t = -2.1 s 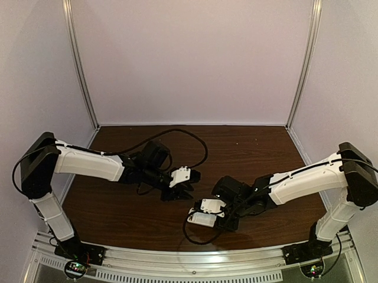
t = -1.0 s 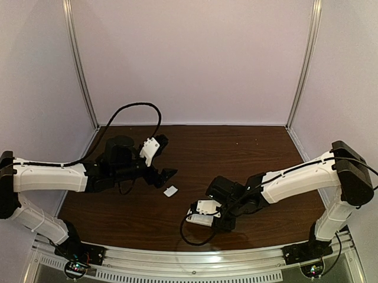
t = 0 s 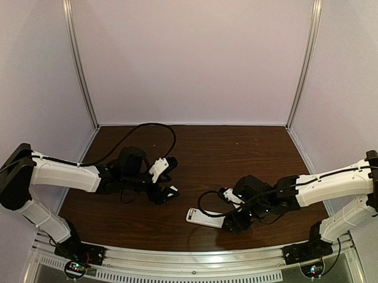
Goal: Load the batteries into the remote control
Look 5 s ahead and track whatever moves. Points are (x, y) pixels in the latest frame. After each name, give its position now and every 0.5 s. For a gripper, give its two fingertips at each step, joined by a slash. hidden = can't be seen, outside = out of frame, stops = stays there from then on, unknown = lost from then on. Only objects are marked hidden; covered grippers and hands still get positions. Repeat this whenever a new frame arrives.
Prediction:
white remote control: (206, 218) (204, 217) (202, 215) (201, 214) stops
left gripper: (175, 197)/(180, 193) (174, 197)/(179, 194) (173, 199)/(177, 196) (176, 203)/(179, 200) (182, 210)/(185, 208) (187, 215)/(190, 214) (187, 217)/(189, 215) (187, 217)/(190, 215) (184, 215)/(186, 214) (179, 212)/(181, 210) (182, 202)/(184, 200)
right gripper: (223, 228)/(227, 216) (221, 225)/(225, 214) (217, 218)/(220, 207) (215, 214)/(216, 205) (214, 212)/(213, 205) (213, 211)/(211, 206) (213, 212)/(211, 206) (213, 212)/(210, 207) (211, 206)/(197, 201) (207, 217)/(204, 213) (205, 222)/(210, 210)

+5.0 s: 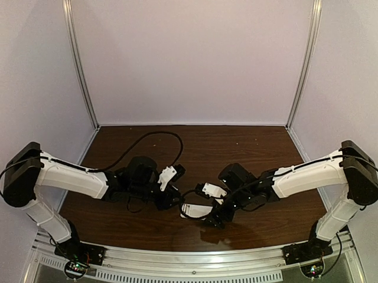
left gripper: (182, 202)/(184, 199) (181, 199)/(183, 194) (183, 202)/(184, 195) (185, 204)/(187, 199) (188, 206)/(189, 202) (187, 205)/(189, 203) (187, 205)/(189, 203) (187, 209)/(189, 207) (188, 205)/(190, 203) (188, 198)/(190, 194) (190, 193)/(193, 188)

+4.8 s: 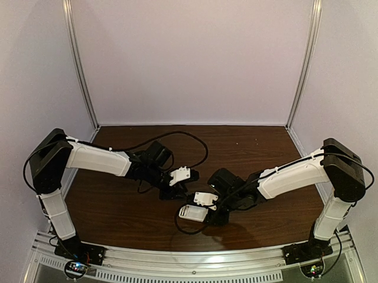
purple battery: hidden hidden (230, 191) (230, 191) (230, 191) (206, 187) (182, 178) hidden hidden (155, 193) (155, 193)
left gripper: (185, 197)/(188, 191) (200, 185)/(203, 181) (214, 177)/(218, 176) (225, 189)/(229, 189) (228, 194)/(233, 194) (205, 189)/(209, 188) (176, 183)/(179, 180) (158, 193)/(161, 189) (153, 196)/(157, 192) (153, 197)/(157, 191) (149, 201)/(153, 194)
right gripper: (204, 223)/(209, 209) (215, 206)/(217, 197) (226, 188)/(226, 185) (231, 183)/(231, 180) (231, 182)/(231, 180) (231, 183)/(231, 180) (229, 185)/(229, 182) (228, 187)/(228, 184) stops

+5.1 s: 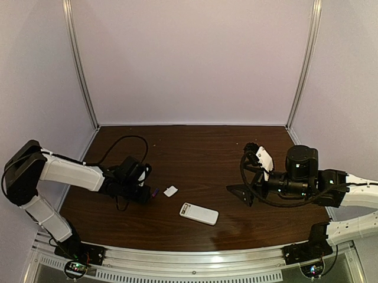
white battery cover: (171, 191) (171, 191) (173, 191) (175, 190) (178, 189) stops
purple battery: (155, 193) (160, 194) (164, 195) (169, 196) (173, 196) (175, 196) (175, 196) (174, 196) (173, 195) (174, 199) (175, 203)
left gripper: (147, 202)/(151, 195) (153, 200)/(158, 194) (159, 199)/(164, 194) (165, 199)/(169, 194) (170, 198)/(174, 194) (172, 194)/(176, 190) (173, 189)/(178, 183) (172, 192)/(177, 188) (171, 196)/(175, 192) (168, 191)/(173, 188) (167, 193)/(172, 189)

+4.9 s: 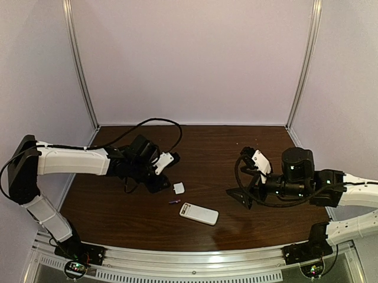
purple battery: (174, 202) (176, 205) (176, 205) (177, 196) (174, 184) (177, 192) (180, 201) (182, 206) (184, 206) (185, 208) hidden
left gripper: (165, 188)/(171, 185) (172, 207)/(174, 203) (176, 209)/(178, 205) (176, 198)/(178, 195) (172, 187)/(175, 184) (175, 195)/(177, 192) (177, 203)/(180, 200) (180, 209)/(183, 206) (183, 210)/(186, 206) (184, 211)/(187, 208) (187, 212)/(190, 210)
right gripper: (226, 192)/(226, 190) (226, 194)/(226, 192) (225, 197)/(226, 194) (219, 212)/(221, 208) (211, 223)/(217, 213) (209, 224)/(215, 212) (208, 224)/(214, 212) stops

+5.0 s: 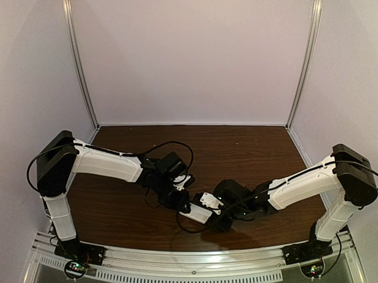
white remote control: (198, 214) (198, 215) (197, 219) stops
purple battery: hidden (185, 210) (185, 216) (184, 219) (184, 219) (184, 219) hidden hidden hidden hidden hidden
left gripper: (187, 213)/(190, 210) (182, 203)/(185, 200) (172, 196)/(173, 190) (170, 215)/(169, 204) (177, 221)/(178, 211) (182, 224)/(184, 216) (185, 225)/(187, 219) (186, 225)/(188, 219) stops
right gripper: (206, 225)/(212, 211) (206, 226)/(212, 213) (207, 230)/(213, 216) stops

